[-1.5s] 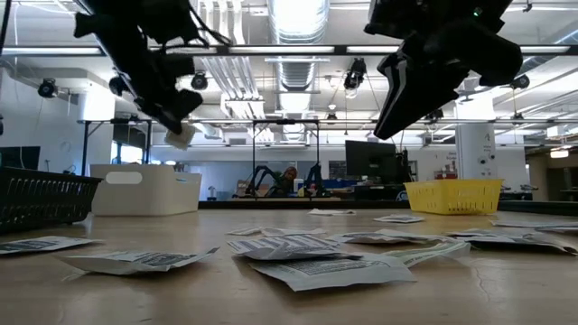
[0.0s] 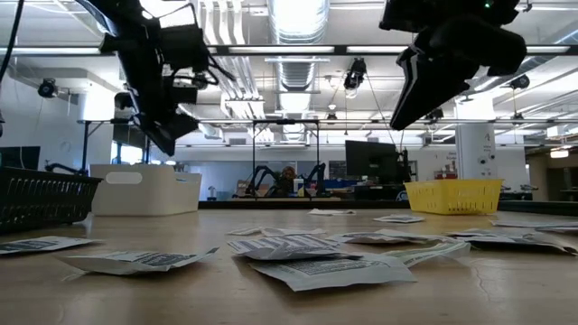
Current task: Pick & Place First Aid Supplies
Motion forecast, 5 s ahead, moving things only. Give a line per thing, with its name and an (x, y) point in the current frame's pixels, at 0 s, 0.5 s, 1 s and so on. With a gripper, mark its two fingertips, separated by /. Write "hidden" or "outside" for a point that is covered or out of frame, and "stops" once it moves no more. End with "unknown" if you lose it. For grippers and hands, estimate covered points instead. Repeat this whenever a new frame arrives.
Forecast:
robot's left gripper: (167, 149)/(172, 152) (200, 134)/(204, 134) (260, 115)/(262, 114) (277, 143)/(277, 140) (258, 166)/(255, 163) (239, 209)/(234, 207) (233, 211)/(227, 210) (238, 214)/(233, 213) (227, 228)/(221, 227) (241, 216)/(235, 215) (232, 225)/(227, 224)
robot's right gripper: (397, 127)/(395, 126) (404, 115)/(402, 115) (421, 139)/(419, 138) (428, 144)/(426, 143) (375, 117)/(373, 116) (352, 110)/(350, 109) (325, 146)/(323, 143) (299, 182)/(296, 179) (286, 218)/(282, 213) (284, 219)/(280, 214) (276, 227)/(272, 222)

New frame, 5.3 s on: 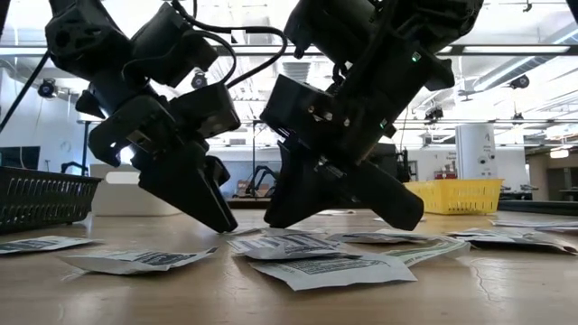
narrow wrapped bandage: (244, 231) (242, 231) (242, 230) (239, 229) (244, 230) (250, 231) (255, 231) (256, 231) (258, 230) (265, 216) (276, 192)
robot's left gripper: (225, 231)/(220, 230) (223, 233)/(219, 231) (229, 227)/(225, 224) (222, 235)/(219, 232) (237, 231)/(234, 227) (245, 243)/(242, 238) (247, 231)/(244, 227) (253, 227)/(249, 223) (254, 223)/(250, 219) (261, 195)/(257, 189) (233, 158)/(228, 152)
robot's right gripper: (276, 227)/(272, 222) (271, 240)/(266, 234) (265, 236)/(260, 230) (266, 235)/(261, 228) (276, 243)/(269, 237) (284, 249)/(277, 243) (287, 254)/(282, 250) (285, 254)/(281, 250) (290, 268)/(286, 264) (287, 267)/(287, 267) (286, 220)/(286, 220)

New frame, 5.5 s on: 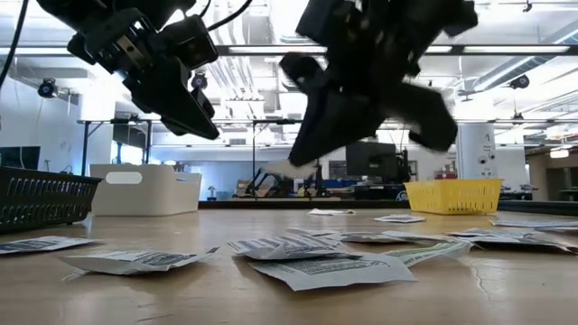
narrow wrapped bandage: (287, 169) (297, 131) (308, 94) (303, 70) (290, 55) (283, 48) (280, 53) (278, 52) (258, 86) (224, 124) (151, 141)
robot's left gripper: (214, 137)/(209, 131) (201, 134)/(193, 128) (222, 110)/(216, 102) (245, 93)/(236, 84) (263, 68)/(250, 50) (274, 59)/(262, 39) (278, 43)/(268, 24) (274, 33)/(274, 33) (271, 46)/(271, 46) (228, 120)/(228, 120) (154, 121)/(154, 121)
robot's right gripper: (298, 159)/(298, 159) (346, 134)/(346, 134) (320, 86)/(320, 86) (315, 56)/(315, 56) (298, 52)/(298, 52) (286, 34)/(286, 34) (284, 40)/(284, 40) (284, 41)/(284, 41) (287, 58)/(287, 61) (308, 107)/(308, 116) (312, 114)/(311, 119)

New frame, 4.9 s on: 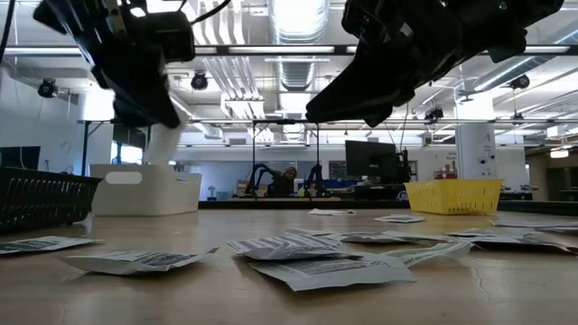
narrow wrapped bandage: (164, 140) (99, 146) (33, 152) hidden hidden hidden hidden hidden hidden hidden hidden
white sachet with black print: (138, 262) (138, 262) (138, 262) (138, 262) (138, 262) (138, 262) (138, 262) (138, 262) (138, 262) (138, 262) (157, 255)
robot's left gripper: (175, 124)/(175, 124) (99, 103)/(99, 103) (39, 137)/(39, 137) (26, 178)/(26, 178) outside/(1, 178) outside (124, 73)/(119, 57) (163, 98)/(156, 83) (218, 119)/(213, 110) (163, 115)/(143, 89) (129, 214)/(104, 193)
robot's right gripper: (310, 111)/(310, 117) (312, 115)/(311, 119) (318, 118)/(317, 122) (318, 118)/(317, 122) (318, 118)/(317, 122) (318, 118)/(317, 122) (329, 92)/(326, 96) (369, 106)/(365, 108) (401, 98)/(397, 100) (409, 85)/(405, 87) (408, 110)/(404, 112)

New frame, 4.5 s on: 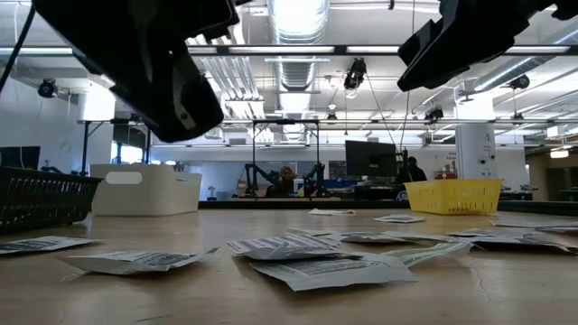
white sachet with black print: (138, 262) (157, 255) (175, 248) (214, 237) (260, 227) (280, 225) (282, 225) (285, 225) stops
robot's left gripper: (163, 115)/(143, 89) (129, 214)/(104, 193) (151, 252)/(136, 239) (197, 256)/(196, 251) (240, 242)/(244, 239) (265, 230)/(271, 225) (267, 228)/(274, 223) (272, 225)/(279, 219) (271, 225)/(278, 218) (281, 216)/(288, 207) (280, 200)/(286, 191)
robot's right gripper: (409, 85)/(405, 87) (408, 110)/(404, 112) (402, 111)/(399, 112) (402, 111)/(399, 112) (402, 111)/(399, 112) (373, 149)/(370, 147) (351, 178)/(342, 169) (332, 211)/(322, 201) (320, 227)/(312, 217) (308, 223)/(303, 215) (306, 225)/(302, 219)

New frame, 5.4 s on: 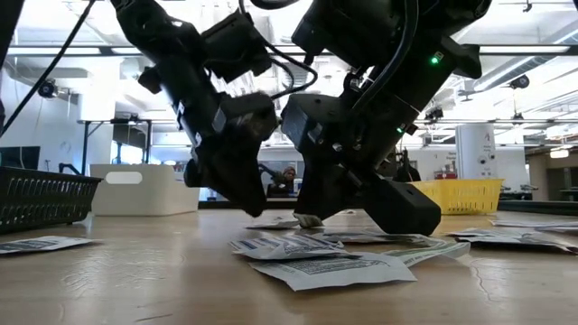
white sachet with black print: (285, 223) (284, 223) (283, 223) (283, 223) (283, 223) (277, 223) (275, 222) (281, 208) (312, 159) (343, 119) (346, 115)
robot's left gripper: (256, 212)/(262, 207) (255, 226)/(262, 222) (253, 228)/(261, 224) (247, 231)/(255, 227) (248, 231)/(256, 226) (242, 258)/(250, 255) (259, 239)/(267, 233) (249, 176)/(253, 171) (244, 151)/(242, 147) (265, 120)/(262, 120) (281, 93)/(276, 90)
robot's right gripper: (307, 227)/(302, 219) (307, 230)/(300, 219) (298, 223)/(291, 213) (302, 231)/(296, 223) (304, 243)/(297, 233) (297, 244)/(291, 235) (295, 241)/(295, 241) (303, 220)/(303, 220) (327, 154)/(327, 154) (380, 129)/(380, 129) (370, 117)/(369, 117)

